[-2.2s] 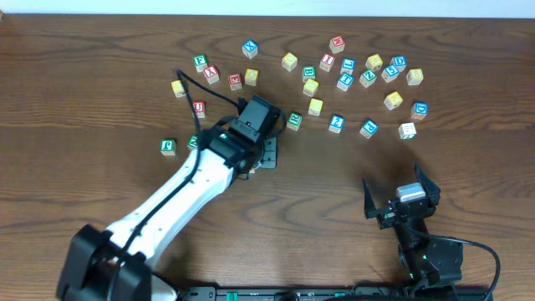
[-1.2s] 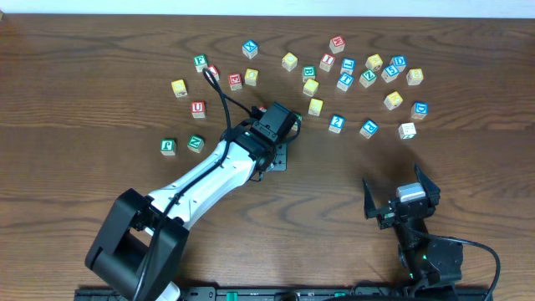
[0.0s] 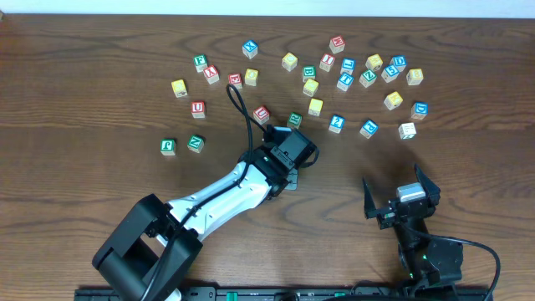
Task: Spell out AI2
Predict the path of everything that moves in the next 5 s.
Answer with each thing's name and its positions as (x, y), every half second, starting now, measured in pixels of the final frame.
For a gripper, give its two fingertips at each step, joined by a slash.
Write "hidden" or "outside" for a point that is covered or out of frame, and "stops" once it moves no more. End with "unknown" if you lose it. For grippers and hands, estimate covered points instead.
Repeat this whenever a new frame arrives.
robot's left gripper: (272, 168)/(282, 170) (262, 167)/(272, 168) (264, 166)/(274, 167) (264, 166)/(274, 167) (264, 166)/(273, 167) (261, 166)/(271, 167) stops

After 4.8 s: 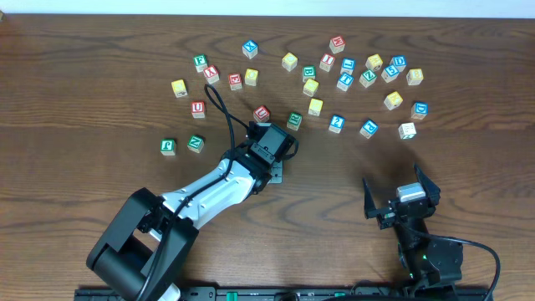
robot's left gripper: (259, 165)/(268, 165) (255, 169)/(271, 170) (256, 169)/(272, 170) (256, 166)/(272, 167) (256, 159)/(273, 160) (253, 150)/(276, 155) (205, 142)/(236, 146) (198, 143)/(231, 149) (184, 139)/(224, 146) (173, 138)/(218, 143) (173, 137)/(218, 142)
robot's right gripper: (365, 178)/(411, 165) (365, 178)/(411, 165) (365, 178)/(411, 165) (365, 178)/(411, 165) (365, 178)/(411, 165) (365, 178)/(411, 165) (365, 178)/(411, 165) (365, 177)/(411, 164) (363, 172)/(408, 158) (359, 104)/(404, 96) (345, 102)/(390, 101)

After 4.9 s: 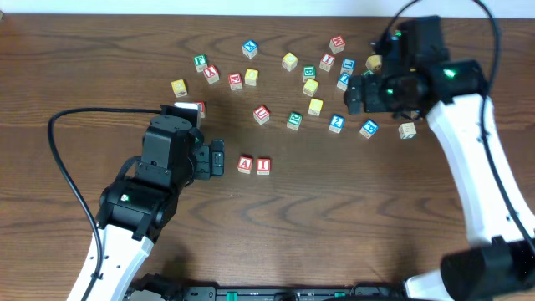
robot's left gripper: (173, 137)/(218, 142) (160, 135)/(205, 139) (157, 137)/(198, 142) (157, 141)/(198, 146) stops
robot's right gripper: (347, 98)/(390, 97) (330, 89)/(375, 89) (318, 77)/(360, 79) (318, 79)/(360, 84) (313, 95)/(348, 100) (308, 103)/(343, 109) (317, 101)/(349, 107) (315, 118)/(345, 122) (322, 118)/(351, 123) stops

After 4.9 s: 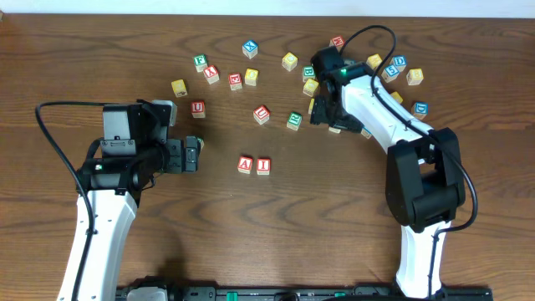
robot's right gripper: (323, 120)/(351, 125) (325, 120)/(348, 125) (327, 116)/(348, 121) (328, 120)/(350, 125) (332, 121)/(344, 123) (335, 121)/(341, 123) (335, 122)/(341, 123) (322, 117)/(329, 119) (305, 129)/(312, 129) (290, 138)/(297, 138) (285, 142)/(292, 142)

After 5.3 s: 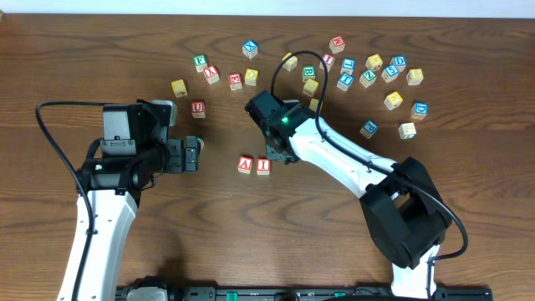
robot's right gripper: (288, 147)/(294, 147) (287, 151)/(293, 150) (283, 156)/(289, 156) (285, 160)/(291, 159) (282, 163)/(289, 162) (280, 165)/(286, 164) stops

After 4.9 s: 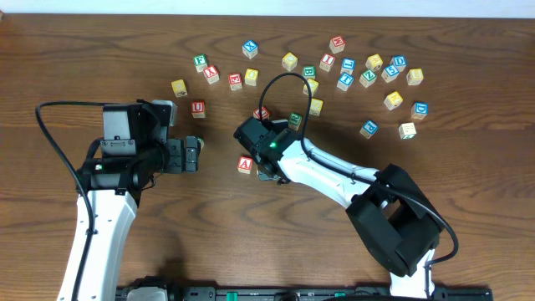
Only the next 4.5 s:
robot's right gripper: (277, 165)/(290, 163) (278, 165)/(288, 163) (275, 165)/(291, 163) (274, 165)/(293, 163) (274, 165)/(293, 163) (277, 166)/(295, 163) (278, 165)/(297, 162) (277, 165)/(296, 162) (275, 149)/(295, 147) (310, 147)/(310, 147)

